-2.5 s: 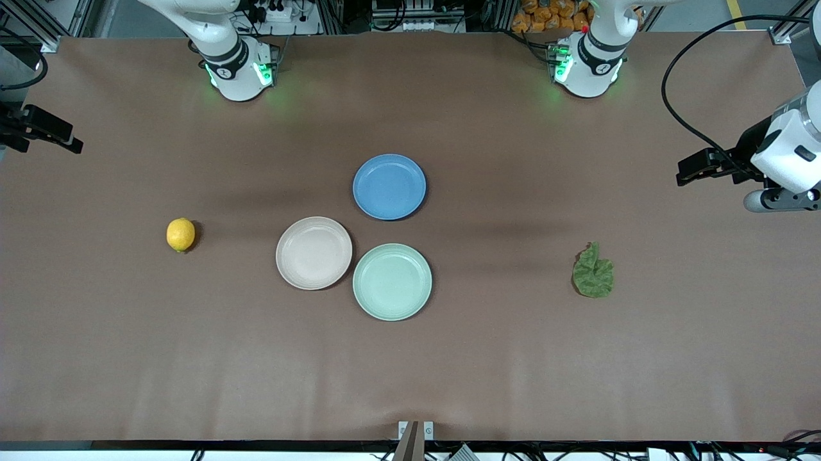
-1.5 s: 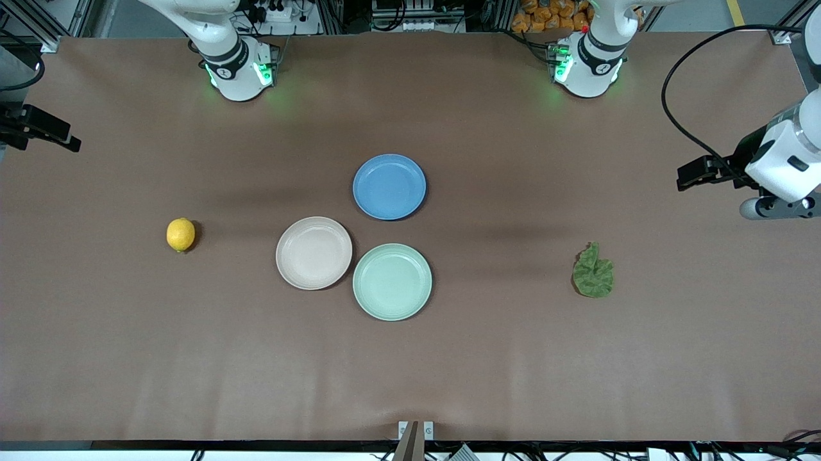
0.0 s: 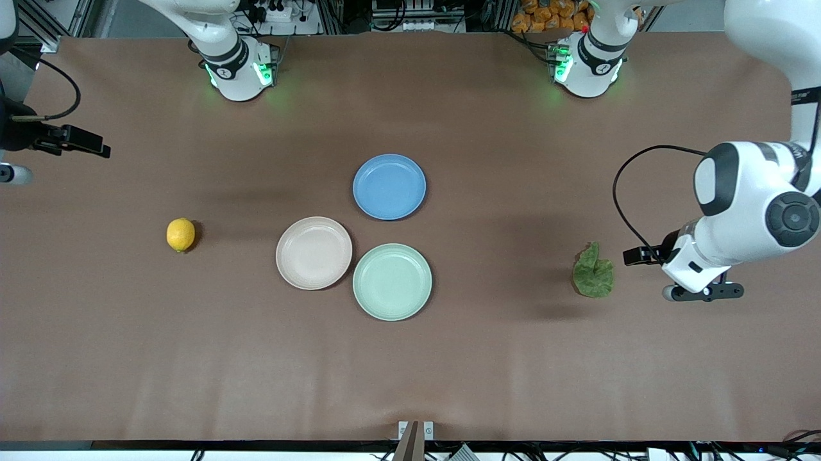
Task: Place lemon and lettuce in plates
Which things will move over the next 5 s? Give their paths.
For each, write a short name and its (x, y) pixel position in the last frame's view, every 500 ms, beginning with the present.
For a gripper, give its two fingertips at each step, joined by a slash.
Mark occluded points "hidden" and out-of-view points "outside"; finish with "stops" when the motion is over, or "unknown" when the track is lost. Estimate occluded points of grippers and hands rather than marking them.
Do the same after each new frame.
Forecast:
green lettuce leaf: (593, 273) (593, 273) (593, 273) (593, 273) (593, 273) (592, 273) (594, 274) (595, 272) (577, 270) (527, 259) (484, 246)
robot's left gripper: (627, 263)/(667, 260) (614, 254)/(651, 250) (596, 247)/(630, 245) (584, 259)/(617, 258) (583, 274)/(616, 273) (576, 280)/(608, 279) (581, 283)/(593, 284) (590, 285)/(591, 285) (570, 282)/(571, 282) (519, 272)/(520, 272) (475, 255)/(476, 255)
robot's right gripper: (64, 151)/(108, 153) (81, 158)/(123, 160) (96, 164)/(137, 166) (109, 171)/(148, 172) (130, 183)/(166, 180) (141, 194)/(176, 192) (145, 208)/(178, 207) (147, 215)/(179, 215) (148, 214)/(179, 215) (148, 218)/(179, 219) (153, 225)/(183, 226)

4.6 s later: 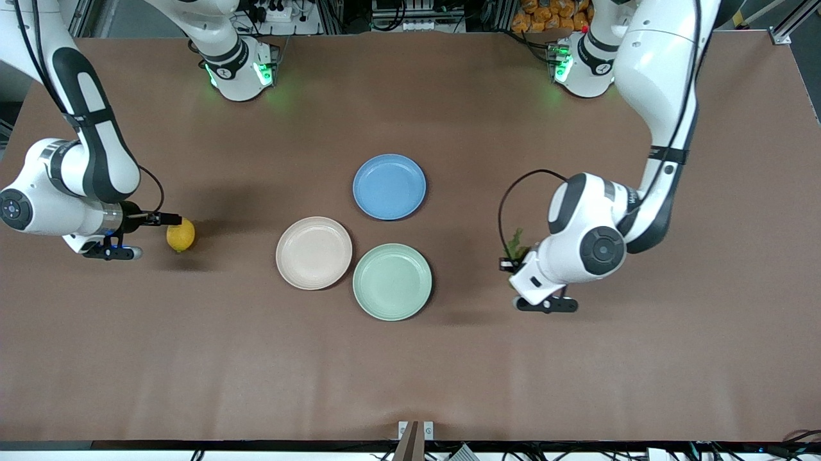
yellow lemon: (181, 234) (181, 234) (181, 234) (179, 235) (185, 234) (196, 234) (216, 237) (249, 243) (293, 249) stops
green lettuce leaf: (520, 257) (479, 245) (442, 245) (422, 255) (416, 259) (416, 263) (413, 266) (391, 278) stops
robot's left gripper: (512, 269)/(513, 270) (470, 254)/(471, 254) (436, 255)/(437, 255) (417, 263)/(418, 263) (412, 266)/(412, 265) (411, 269)/(411, 269) (403, 275)/(420, 269) (406, 279)/(426, 271) (419, 278)/(441, 269) (451, 279)/(475, 271) (482, 285)/(512, 277)
robot's right gripper: (148, 219)/(179, 220) (154, 225)/(184, 226) (159, 229)/(188, 230) (167, 232)/(189, 233) (176, 230)/(197, 232) (187, 230)/(207, 234) (207, 232)/(227, 240) (241, 234)/(261, 246) (287, 239)/(303, 256) (291, 241)/(306, 259) (283, 238)/(305, 262)

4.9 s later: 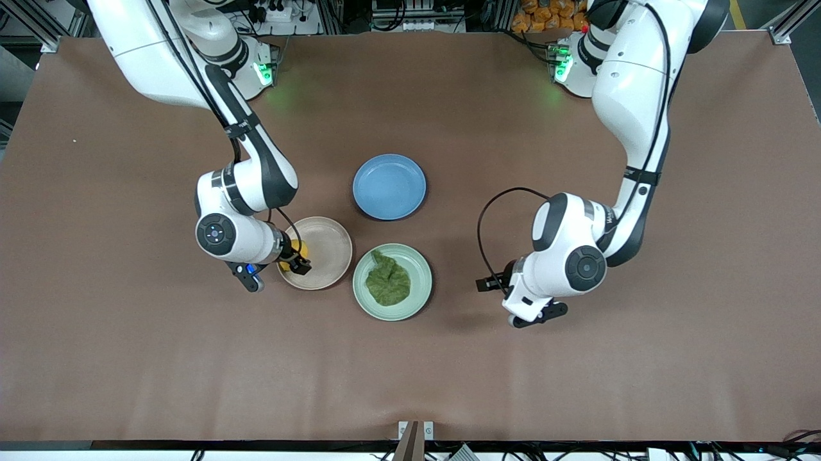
robot's left gripper: (480, 284)/(508, 276) (511, 293)/(545, 285) (546, 293)/(581, 288) (575, 292)/(612, 290) (604, 281)/(644, 278) (624, 267)/(667, 264) (653, 244)/(700, 243) (673, 213)/(724, 214) (678, 185)/(731, 186) (674, 179)/(726, 181) (669, 183)/(721, 184)
robot's right gripper: (286, 237)/(307, 262) (260, 236)/(287, 256) (246, 238)/(274, 255) (230, 238)/(261, 252) (210, 239)/(243, 249) (207, 236)/(239, 245) (219, 220)/(252, 227) (212, 211)/(246, 217) (198, 205)/(232, 211) (193, 201)/(228, 207) (168, 197)/(208, 201)

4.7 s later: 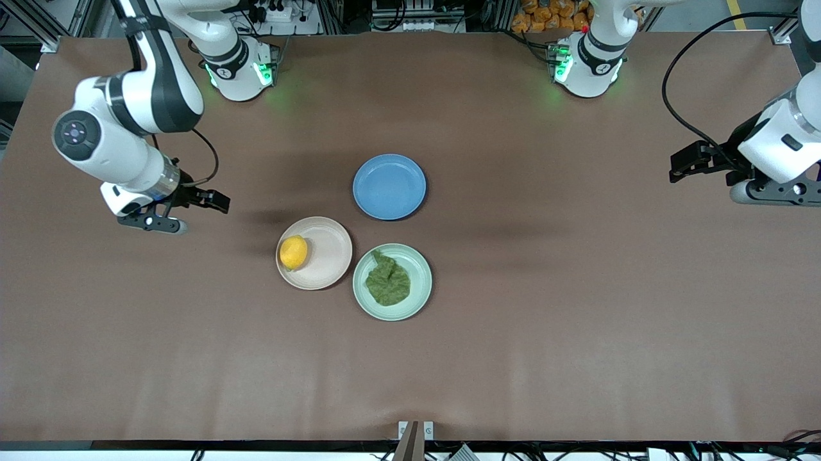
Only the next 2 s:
robot's right gripper: (189, 204)/(225, 209) (158, 193)/(200, 195) (118, 178)/(165, 177) (82, 169)/(134, 169) (53, 174)/(105, 175)

